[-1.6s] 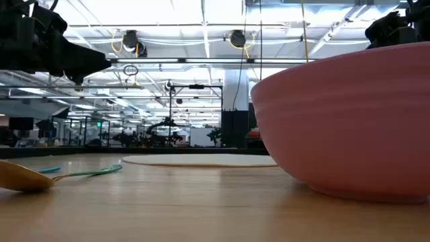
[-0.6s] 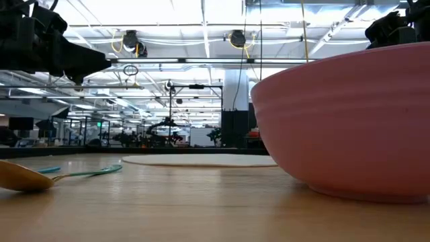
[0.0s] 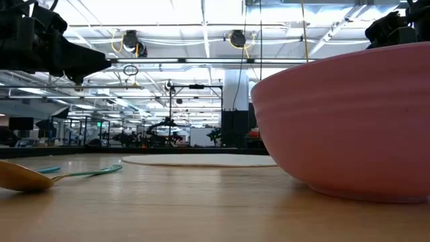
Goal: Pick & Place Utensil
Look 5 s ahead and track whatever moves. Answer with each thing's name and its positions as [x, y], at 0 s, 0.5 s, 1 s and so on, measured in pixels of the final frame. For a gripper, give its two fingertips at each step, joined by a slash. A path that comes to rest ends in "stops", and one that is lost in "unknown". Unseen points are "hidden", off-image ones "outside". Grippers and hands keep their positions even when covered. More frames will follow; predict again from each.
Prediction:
robot's left gripper: [111, 63]/[104, 57] [111, 63]/[104, 57] [111, 63]/[104, 57] [111, 63]/[104, 57] [111, 64]/[104, 57] [111, 63]/[104, 57] [111, 63]/[104, 57] [111, 63]/[104, 57] [111, 51]/[104, 40] [111, 49]/[106, 34] [112, 64]/[108, 50]
robot's right gripper: [330, 90]/[327, 93] [330, 90]/[327, 93] [330, 90]/[327, 93] [330, 90]/[327, 93] [330, 90]/[327, 93] [330, 90]/[327, 93] [330, 90]/[327, 93] [330, 90]/[327, 93] [328, 77]/[325, 83] [328, 62]/[325, 70] [330, 51]/[326, 58]

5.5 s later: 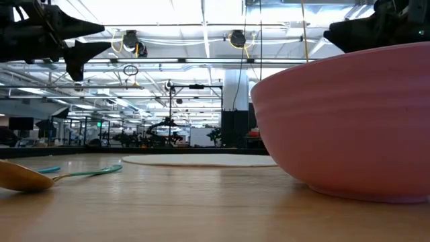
robot's left gripper: [110, 44]/[104, 29] outside outside outside [132, 34]/[118, 24] [117, 38]/[100, 31] [115, 39]/[98, 33] [114, 41]/[97, 35] stops
robot's right gripper: [330, 31]/[325, 37] [335, 0]/[330, 7] [321, 9]/[315, 16] [289, 15]/[284, 23] [281, 14]/[275, 22] [293, 54]/[288, 65] [320, 42]/[312, 54] [344, 102]/[342, 108] [335, 98]/[330, 104] [344, 126]/[339, 130] [346, 122]/[341, 129]

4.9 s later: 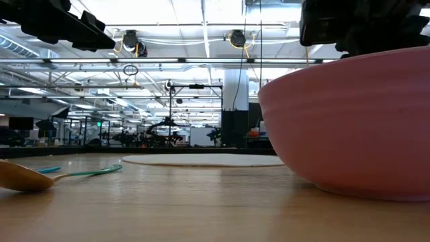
pink bowl: [379, 124] [380, 124] [401, 117] [404, 114] [401, 84] [389, 66] [362, 65] [336, 65] [309, 70] [283, 75] [261, 77]
robot's right gripper: [347, 122]/[341, 129] [344, 124]/[342, 128] [345, 127]/[345, 127] [346, 128]/[346, 128] [343, 124]/[343, 124] [340, 83]/[340, 84] [332, 75]/[332, 75] [322, 84]/[322, 84] [306, 89]/[306, 89] [286, 84]/[286, 84] [269, 86]/[269, 87]

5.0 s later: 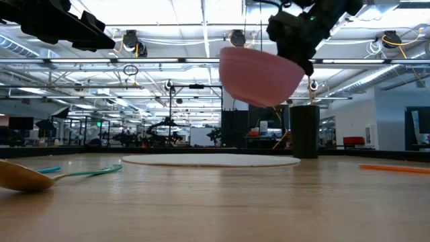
pink bowl: [261, 77] [236, 93] [220, 93] [220, 122] [219, 125] [218, 131] [217, 137] [214, 140] stops
robot's left gripper: [114, 42]/[96, 36] [114, 42]/[96, 36] [114, 43]/[97, 37] [114, 43]/[97, 37] [114, 44]/[96, 38] [114, 44]/[96, 38] [114, 44]/[96, 38] [114, 44]/[96, 38] [114, 44]/[96, 38] [114, 44]/[97, 38] [130, 54]/[130, 49]
robot's right gripper: [269, 86]/[269, 87] [251, 102]/[251, 102] [238, 103]/[238, 103] [236, 124]/[237, 124] [236, 129]/[236, 129] [237, 133]/[237, 133] [237, 134]/[237, 135] [236, 134]/[238, 135] [234, 132]/[240, 134] [238, 110]/[243, 114] [257, 51]/[258, 57]

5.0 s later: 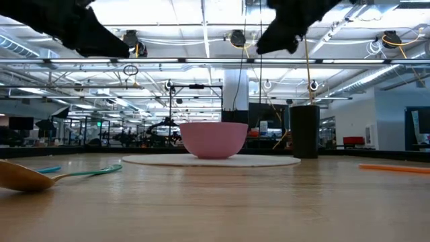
pink bowl: [214, 140] [214, 140] [214, 140] [214, 140] [214, 140] [214, 140] [214, 140] [214, 140] [210, 139] [206, 138] [187, 131]
robot's left gripper: [130, 54]/[130, 49] [155, 71]/[161, 64] [179, 89]/[186, 84] [192, 110]/[200, 105] [187, 116]/[196, 111] [187, 131]/[196, 127] [187, 136]/[195, 132] [187, 136]/[195, 133] [191, 134]/[191, 134] [191, 134]/[191, 134] [173, 126]/[174, 126]
robot's right gripper: [257, 51]/[258, 57] [294, 15]/[289, 22] [321, 28]/[312, 32] [325, 41]/[316, 43] [325, 41]/[316, 42] [329, 38]/[319, 40] stops

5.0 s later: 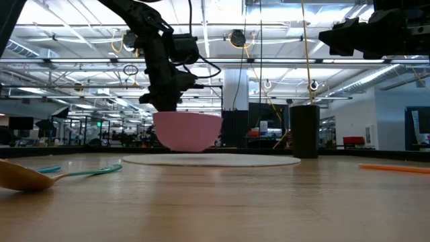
pink bowl: [187, 131] [181, 136] stops
robot's left gripper: [173, 126]/[174, 126] [167, 128]/[168, 128] [168, 128]/[168, 128] [173, 127]/[174, 127] [168, 128]/[168, 128] [165, 128]/[170, 128] [171, 108]/[177, 107] [153, 63]/[157, 58] [105, 80]/[109, 70] [51, 91]/[53, 77] outside

